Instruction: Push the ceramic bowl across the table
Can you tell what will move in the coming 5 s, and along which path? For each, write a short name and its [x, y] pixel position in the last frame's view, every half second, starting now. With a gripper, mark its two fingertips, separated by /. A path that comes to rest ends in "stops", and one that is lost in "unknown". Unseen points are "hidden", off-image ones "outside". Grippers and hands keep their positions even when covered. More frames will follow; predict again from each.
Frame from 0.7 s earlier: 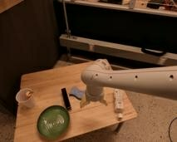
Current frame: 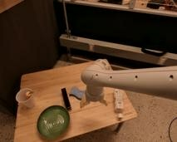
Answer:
green ceramic bowl: [53, 122] [53, 122] [53, 122] [53, 122] [53, 122] [53, 122] [53, 122] [53, 122] [53, 122] [54, 121] [58, 116]
robot's right gripper: [103, 104]/[82, 107] [103, 104]/[82, 107] [103, 104]/[82, 107] [102, 103]/[81, 107] [79, 102]/[71, 106] [64, 108]/[63, 108] [63, 112]/[62, 113] [62, 112]/[61, 113] [62, 113]/[61, 113] [62, 111]/[61, 112] [66, 103]/[65, 104]

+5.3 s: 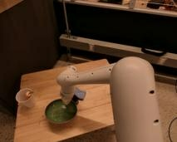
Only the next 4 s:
green ceramic bowl: [61, 112] [62, 111] [62, 111] [63, 108] [67, 101] [73, 94] [80, 90] [86, 87] [92, 85]
black rectangular bar: [71, 95] [72, 94] [72, 94] [73, 93] [77, 87] [81, 81] [83, 78] [85, 76] [87, 73]
blue sponge: [78, 93] [79, 93] [79, 93] [79, 92] [83, 87] [86, 81] [88, 78] [89, 74] [90, 70]
robot's right gripper: [67, 102]/[66, 103] [65, 102]/[64, 103] [65, 103]/[65, 104] [68, 99]/[68, 100] [73, 94]/[73, 94] [79, 87]/[78, 88] [86, 83]/[85, 83] [92, 80]/[91, 80] [101, 83]/[100, 83]

